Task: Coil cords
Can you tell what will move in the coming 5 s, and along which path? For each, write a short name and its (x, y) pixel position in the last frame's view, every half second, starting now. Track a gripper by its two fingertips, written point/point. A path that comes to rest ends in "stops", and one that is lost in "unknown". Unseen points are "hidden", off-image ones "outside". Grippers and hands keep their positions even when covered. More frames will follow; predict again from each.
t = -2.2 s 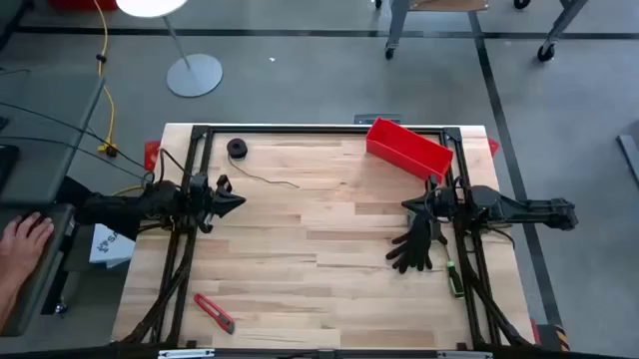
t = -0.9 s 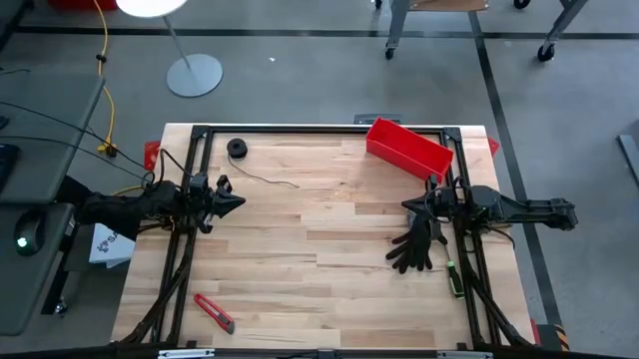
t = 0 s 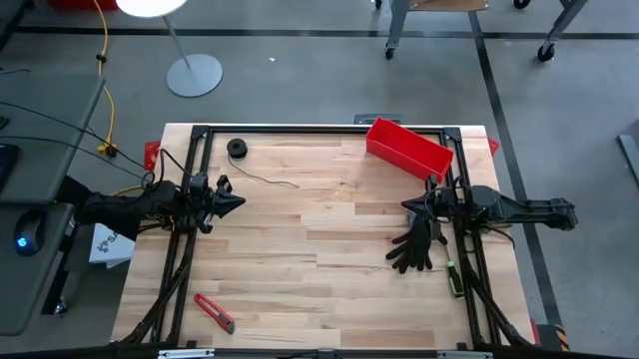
robot's left gripper: (245, 202)/(245, 202) (245, 202)/(245, 202) (245, 202)/(245, 202) (245, 201)/(245, 202) (245, 201)/(245, 202) (245, 202)/(245, 202) (245, 202)/(245, 202) (245, 202)/(245, 202) (245, 202)/(245, 202) (246, 202)/(246, 202) (222, 159)/(222, 159)
robot's right gripper: (401, 204)/(401, 204) (401, 204)/(401, 204) (401, 204)/(401, 204) (401, 204)/(401, 204) (401, 204)/(401, 204) (401, 204)/(401, 204) (401, 204)/(401, 204) (443, 145)/(443, 145) (386, 152)/(386, 152) (383, 155)/(391, 149) (382, 157)/(391, 150)

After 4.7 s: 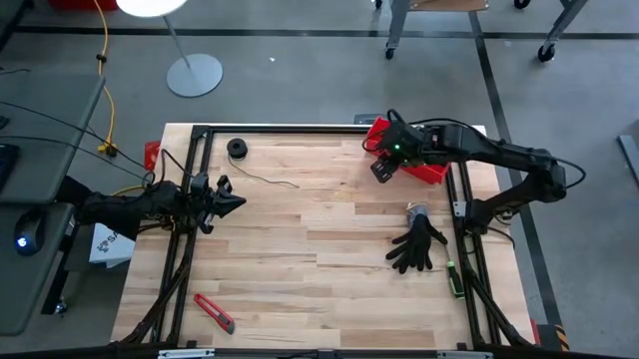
black spool of thin cord: (237, 149) (237, 149) (237, 149) (237, 149) (237, 149) (237, 149) (238, 149) (240, 152) (254, 139) (278, 141) (289, 177)
robot's left gripper: (245, 200)/(245, 200) (248, 157)/(248, 157) (241, 133)/(248, 135) (236, 148)/(246, 150) (235, 147)/(245, 149) (234, 146)/(244, 149) (236, 147)/(246, 149) (240, 153)/(247, 155) (251, 137)/(254, 138) (273, 140)/(274, 141) (283, 174)/(282, 177)
robot's right gripper: (380, 159)/(388, 152) (380, 152)/(388, 145) (378, 151)/(386, 144) (378, 151)/(386, 144) (377, 151)/(386, 144) (377, 150)/(386, 144) (375, 149)/(384, 143) (373, 152)/(382, 146) (364, 153)/(371, 146) (339, 157)/(342, 147) (316, 178)/(317, 166)

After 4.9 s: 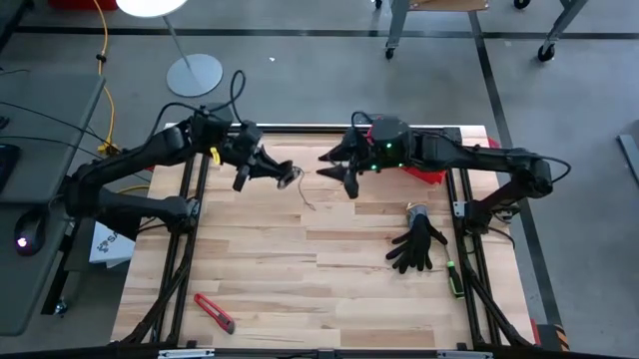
black spool of thin cord: (289, 177) (292, 180) (295, 181) (295, 183) (288, 176) (333, 210) (315, 214) (329, 199) (327, 194) (283, 215) (277, 215)
robot's left gripper: (281, 171)/(281, 173) (287, 176)/(286, 179) (289, 175)/(288, 178) (288, 178)/(287, 181) (283, 174)/(284, 180) (271, 184)/(273, 193) (284, 193)/(287, 200) (284, 194)/(287, 201) (288, 192)/(290, 200) (290, 195)/(292, 205) (277, 200)/(280, 209)
robot's right gripper: (317, 173)/(319, 162) (311, 184)/(312, 172) (308, 180)/(309, 172) (313, 178)/(313, 177) (320, 173)/(320, 172) (324, 165)/(324, 165) (345, 128)/(345, 128) (363, 102)/(363, 102) (332, 141)/(332, 141) stops

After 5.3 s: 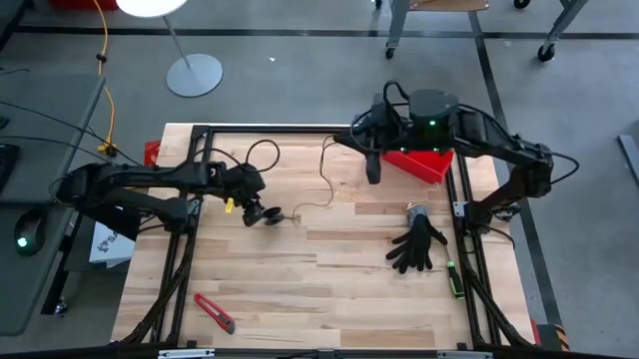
black spool of thin cord: (274, 215) (275, 215) (275, 215) (276, 211) (286, 190) (294, 173) (304, 154) (310, 138) (312, 137) (315, 136) (316, 162)
robot's left gripper: (258, 198)/(262, 208) (265, 203)/(268, 210) (267, 206)/(268, 207) (272, 205)/(272, 205) (281, 177)/(281, 177) (282, 167)/(282, 167) (291, 146)/(291, 146) (296, 134)/(296, 134) stops
robot's right gripper: (335, 140)/(335, 140) (335, 141)/(335, 141) (335, 141)/(335, 141) (335, 142)/(335, 142) (356, 178)/(356, 178) (346, 213)/(349, 206) (312, 181)/(318, 168) (300, 168)/(308, 157) (303, 163)/(305, 159) (302, 162)/(305, 158) (303, 166)/(303, 165)

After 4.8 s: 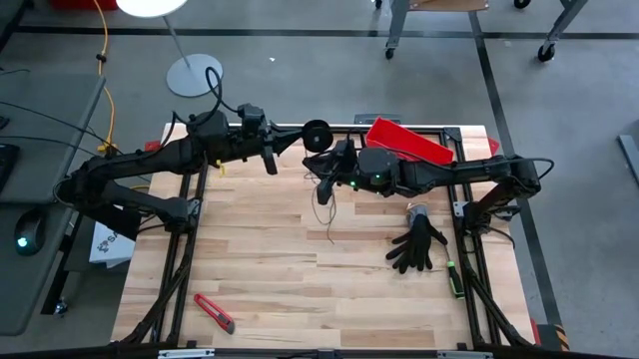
black spool of thin cord: (316, 136) (315, 202) (311, 257) (314, 262) (331, 215) (340, 193) (340, 197) (341, 199) (341, 199) (341, 199) (334, 206)
robot's left gripper: (303, 133)/(303, 133) (287, 133)/(289, 136) (273, 147)/(278, 152) (275, 198)/(279, 204) (289, 198)/(292, 204) (315, 187)/(319, 192) (333, 187)/(337, 192) (337, 191)/(341, 196) (341, 184)/(345, 190) (344, 186)/(348, 191) (340, 187)/(340, 187)
robot's right gripper: (303, 162)/(304, 161) (309, 175)/(309, 175) (322, 169)/(322, 169) (355, 118)/(355, 118) (389, 103)/(389, 103) (386, 108)/(386, 108) (384, 110)/(384, 110) (383, 113)/(383, 113) (382, 114)/(382, 114) (381, 115)/(381, 115) (377, 118)/(377, 118)

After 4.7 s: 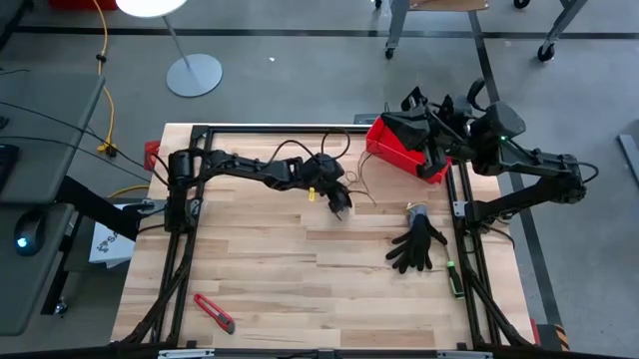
black spool of thin cord: (341, 199) (330, 210) (318, 220) (310, 220) (295, 196) (285, 208) (312, 206) (307, 195) (293, 225) (320, 190) (304, 186)
robot's left gripper: (345, 190)/(346, 191) (329, 182)/(329, 182) (304, 161)/(304, 161) (294, 120)/(294, 120) (265, 63)/(265, 63) (287, 97)/(287, 97) (277, 64)/(277, 64) (290, 68)/(290, 68) (287, 59)/(287, 59) (291, 45)/(291, 45) (293, 50)/(293, 50)
robot's right gripper: (381, 115)/(381, 115) (364, 132)/(365, 129) (378, 165)/(385, 155) (371, 199)/(378, 191) (352, 207)/(358, 201) (351, 204)/(356, 198) (347, 208)/(349, 203) (343, 184)/(347, 176) (322, 201)/(325, 192) (325, 197)/(330, 188) (312, 188)/(317, 181)

